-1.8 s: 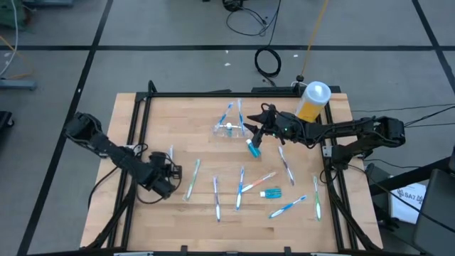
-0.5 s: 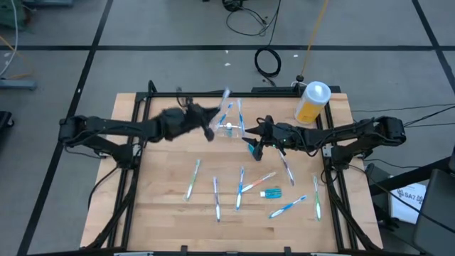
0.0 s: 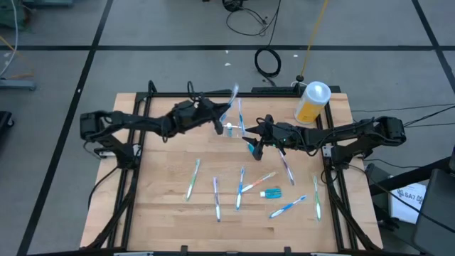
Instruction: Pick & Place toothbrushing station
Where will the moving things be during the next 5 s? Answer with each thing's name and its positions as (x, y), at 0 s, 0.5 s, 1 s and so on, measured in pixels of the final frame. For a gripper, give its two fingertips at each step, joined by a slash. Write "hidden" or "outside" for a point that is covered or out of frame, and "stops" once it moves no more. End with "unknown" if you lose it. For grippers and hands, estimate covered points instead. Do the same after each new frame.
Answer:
purple and white toothbrush: (230, 102) (218, 108) (219, 112) stops
robot's left gripper: (229, 105)/(230, 105) (218, 110)/(218, 110) (219, 113)/(220, 113) (219, 117)/(219, 118) (217, 118)/(219, 120) (217, 117)/(219, 120) (213, 114)/(219, 121) (210, 115)/(215, 123) (209, 123)/(213, 131) (209, 121)/(213, 129) (209, 125)/(212, 133)
robot's right gripper: (243, 136)/(245, 130) (243, 136)/(246, 130) (241, 131)/(244, 124) (241, 131)/(244, 124) (241, 131)/(244, 124) (242, 131)/(244, 125) (243, 134)/(246, 127) (241, 137)/(244, 130) (241, 142)/(245, 135) (248, 144)/(254, 138) (244, 144)/(250, 137)

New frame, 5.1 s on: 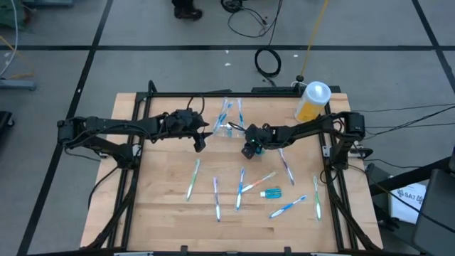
small teal mouthwash bottle: (257, 146) (260, 148) (262, 151) (249, 140) (236, 129) (227, 123) (227, 124) (226, 125) (226, 124) (225, 127) (224, 129)
robot's left gripper: (209, 125)/(212, 133) (209, 125)/(212, 133) (209, 125)/(212, 133) (209, 125)/(212, 133) (210, 126)/(213, 135) (216, 128)/(219, 137) (225, 127)/(228, 136) (225, 122)/(228, 131) (226, 123)/(227, 128) (225, 124)/(227, 129) (223, 128)/(224, 133)
robot's right gripper: (245, 144)/(251, 138) (248, 147)/(252, 142) (251, 149)/(253, 147) (238, 150)/(240, 147) (221, 125)/(223, 120) (221, 118)/(223, 114) (220, 121)/(222, 117) (220, 123)/(222, 118) (220, 122)/(222, 118) (219, 124)/(222, 118) (222, 125)/(225, 116)

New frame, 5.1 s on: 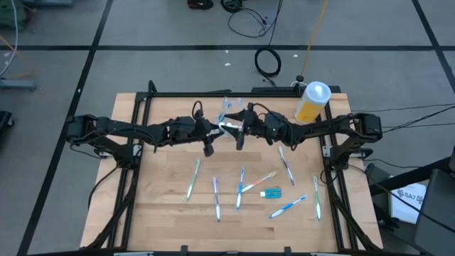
small teal mouthwash bottle: (224, 129) (224, 129) (224, 129) (224, 129) (224, 129) (224, 129) (225, 131) (232, 122) (231, 118) stops
robot's right gripper: (222, 125)/(225, 116) (222, 127)/(225, 118) (222, 129)/(224, 120) (218, 127)/(220, 120) (218, 128)/(220, 121) (218, 127)/(220, 123) (219, 130)/(221, 125) (227, 116)/(230, 112) (225, 113)/(228, 109) stops

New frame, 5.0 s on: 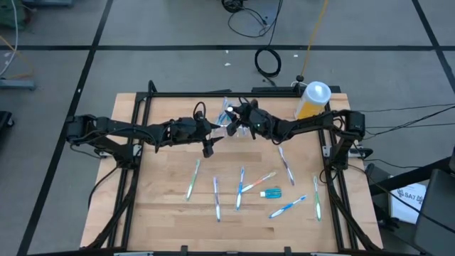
robot's right gripper: (226, 110)/(229, 107) (229, 108)/(232, 106) (230, 111)/(234, 109) (231, 114)/(234, 112) (228, 115)/(232, 113) (227, 116)/(232, 112) (225, 116)/(231, 112) (226, 123)/(231, 117) (255, 144)/(260, 138) (277, 153)/(283, 149) (279, 157)/(285, 154)

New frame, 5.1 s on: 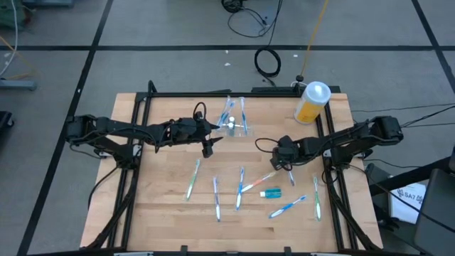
purple and white toothbrush: (287, 166) (272, 146) (256, 127) (247, 116) (244, 115) (243, 118) stops
robot's left gripper: (220, 128)/(223, 137) (220, 127)/(223, 137) (220, 127)/(223, 137) (220, 127)/(223, 137) (220, 127)/(223, 137) (220, 127)/(223, 137) (220, 127)/(223, 137) (218, 130)/(221, 140) (203, 144)/(207, 151) (193, 160)/(199, 166) (194, 167)/(201, 173)
robot's right gripper: (280, 157)/(285, 154) (270, 155)/(270, 155) (247, 127)/(247, 126) (243, 110)/(244, 109) (242, 110)/(242, 109) (243, 110)/(245, 108) (243, 110)/(248, 106) (241, 123)/(246, 117) (240, 134)/(243, 127) stops

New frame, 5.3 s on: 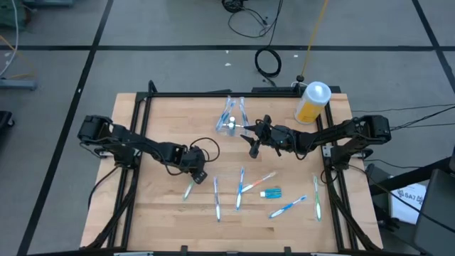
green and white toothbrush: (193, 180) (200, 171) (221, 141) (225, 114) (226, 109) (225, 115) (223, 117) stops
robot's left gripper: (195, 167)/(200, 172) (208, 166)/(209, 167) (225, 140)/(225, 141) (224, 111)/(224, 111) (228, 105)/(228, 105) (226, 112)/(226, 112) (222, 114)/(222, 114) (219, 114)/(223, 118) (205, 113)/(209, 118) (200, 122)/(204, 126) (201, 122)/(205, 127)
robot's right gripper: (240, 134)/(243, 127) (240, 134)/(243, 127) (240, 134)/(243, 127) (240, 134)/(243, 127) (239, 133)/(243, 126) (239, 133)/(243, 127) (239, 133)/(243, 127) (239, 134)/(243, 127) (238, 138)/(240, 130) (235, 170)/(233, 160) (249, 200)/(248, 190)

